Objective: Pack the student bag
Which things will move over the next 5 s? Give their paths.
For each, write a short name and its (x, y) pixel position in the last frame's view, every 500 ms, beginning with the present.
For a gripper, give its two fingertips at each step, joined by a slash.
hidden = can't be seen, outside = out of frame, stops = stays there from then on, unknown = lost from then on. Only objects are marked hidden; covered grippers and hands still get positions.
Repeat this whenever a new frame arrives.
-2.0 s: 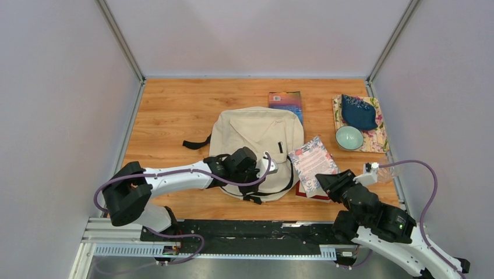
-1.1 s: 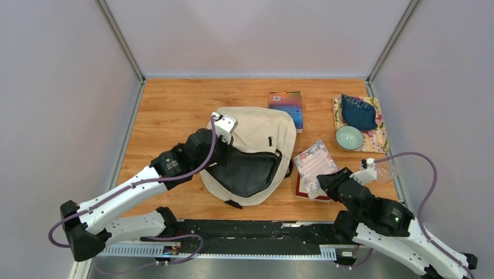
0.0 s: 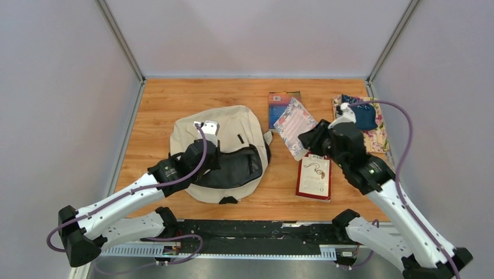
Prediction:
cream backpack: (221, 154) (220, 154) (220, 155) (225, 156) (229, 158) (231, 159) stops
floral patterned book: (296, 129) (284, 160) (275, 173) (265, 172) (254, 169) hidden hidden (234, 165) (234, 166) hidden hidden
robot's left gripper: (220, 152)/(220, 152) (219, 149)/(219, 149) (225, 147)/(225, 147) (232, 146)/(232, 146) (237, 146)/(237, 146) (237, 148)/(237, 148) (231, 147)/(231, 147) (223, 148)/(223, 148) (220, 149)/(220, 149) (203, 158)/(221, 162) (179, 172)/(196, 168)
robot's right gripper: (299, 137)/(304, 138) (290, 173)/(292, 175) (287, 179)/(288, 182) (274, 181)/(275, 184) (256, 172)/(258, 175) (239, 165)/(241, 168) (227, 150)/(229, 154) (227, 160)/(240, 170) (241, 169)/(258, 174) (280, 148)/(298, 156) (263, 144)/(280, 150)

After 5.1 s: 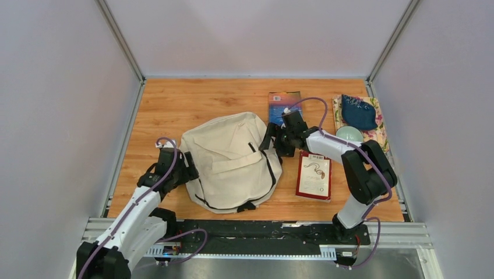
cream backpack: (232, 162) (224, 157) (208, 155) stops
robot's left gripper: (181, 178)/(197, 172) (198, 175)/(198, 175) (190, 158)/(190, 158) (194, 161)/(204, 159) (198, 156)/(211, 154) (203, 153)/(215, 152) (204, 154)/(216, 152) (206, 154)/(217, 152) (213, 145)/(224, 144) (247, 101)/(259, 102) (257, 104)/(268, 104)
robot's right gripper: (260, 148)/(276, 154) (251, 144)/(251, 144) (216, 129)/(216, 129) (244, 142)/(249, 143) (268, 112)/(283, 117) (297, 102)/(309, 110) (292, 110)/(299, 115) (295, 113)/(295, 113) (297, 121)/(297, 121) (295, 120)/(304, 126) (290, 105)/(299, 112)

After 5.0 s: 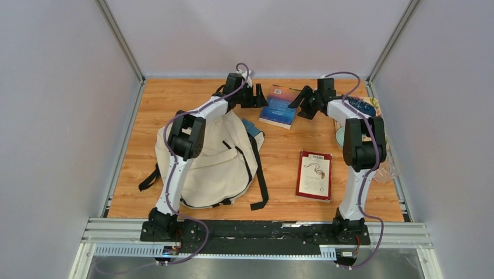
blue and orange book: (281, 106) (282, 107) (287, 120) (288, 124) (289, 128) (281, 132) (274, 142) (275, 142) (273, 142) (266, 145) (256, 148)
robot's left gripper: (257, 105)/(268, 104) (266, 111)/(275, 109) (271, 125)/(274, 125) (272, 128)/(274, 128) (266, 127)/(278, 130) (247, 142)/(258, 142) (258, 134)/(263, 132) (250, 138)/(257, 137) (254, 139)/(259, 137) (260, 139)/(261, 137) (254, 135)/(255, 134)
robot's right gripper: (290, 106)/(298, 113) (287, 112)/(294, 119) (295, 127)/(298, 130) (296, 130)/(298, 132) (298, 130)/(300, 132) (294, 138)/(296, 139) (287, 147)/(288, 148) (289, 148)/(289, 149) (289, 150)/(289, 150) (279, 155)/(279, 155) (274, 151)/(276, 152)

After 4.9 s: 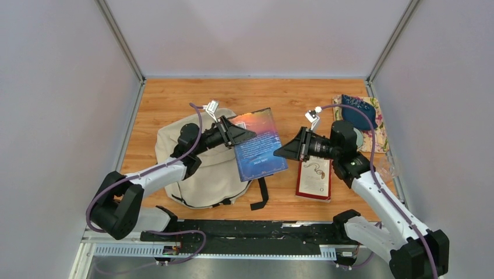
blue and orange book: (258, 145) (250, 156) (244, 150) (241, 144) (240, 143) (240, 144) (255, 148) (277, 155) (296, 164) (294, 166) (292, 167)
robot's left gripper: (256, 135)/(256, 134) (243, 144)/(246, 144) (236, 142)/(238, 141) (234, 134)/(235, 133) (233, 136)/(234, 134) (233, 138)/(232, 136) (240, 142)/(244, 139) (222, 178)/(233, 182) (217, 186)/(228, 194) (219, 191)/(227, 198) (222, 189)/(222, 189)
robot's right gripper: (274, 153)/(274, 153) (277, 161)/(285, 165) (262, 176)/(269, 184) (256, 166)/(262, 173) (253, 158)/(255, 162) (251, 153)/(252, 158) (259, 153)/(260, 154) (299, 164)/(302, 166) (299, 173)/(303, 174) stops

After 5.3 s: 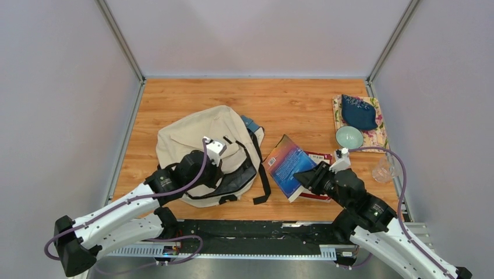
blue and orange book: (290, 167) (281, 170) (265, 176) (248, 173) (237, 168) hidden hidden hidden hidden hidden hidden
robot's left gripper: (223, 174)/(223, 174) (224, 152)/(224, 152) (224, 150)/(224, 150) (224, 153)/(224, 153) (226, 154)/(226, 154) (221, 155)/(221, 155) stops
robot's right gripper: (295, 175)/(298, 176) (293, 177)/(294, 179) (274, 179)/(276, 183) (258, 176)/(260, 179) (240, 166)/(242, 169) (219, 161)/(221, 163) (208, 160)/(215, 169) (213, 177)/(224, 185) (203, 180)/(209, 184) (206, 156)/(212, 161) (212, 165)/(223, 169)

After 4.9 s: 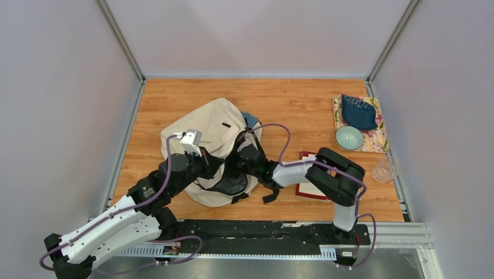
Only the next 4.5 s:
red-bordered cream book: (314, 176) (314, 176) (314, 176) (314, 176) (314, 176) (312, 174) (309, 171) (306, 168) (300, 153) (293, 143)
robot's left gripper: (224, 159)/(224, 159) (218, 158)/(218, 158) (223, 157)/(236, 163) (263, 162)/(276, 168) (283, 173)/(295, 179) (291, 182)/(301, 185) (291, 181)/(299, 183) (287, 179)/(298, 183) (261, 151)/(274, 154) (257, 145)/(269, 147)
robot's right gripper: (208, 163)/(217, 168) (234, 172)/(247, 174) (294, 157)/(312, 165) (320, 163)/(337, 178) (319, 173)/(333, 190) (312, 174)/(324, 189) (315, 177)/(319, 183) (315, 177)/(316, 177) (312, 161)/(312, 162) (305, 152)/(305, 152)

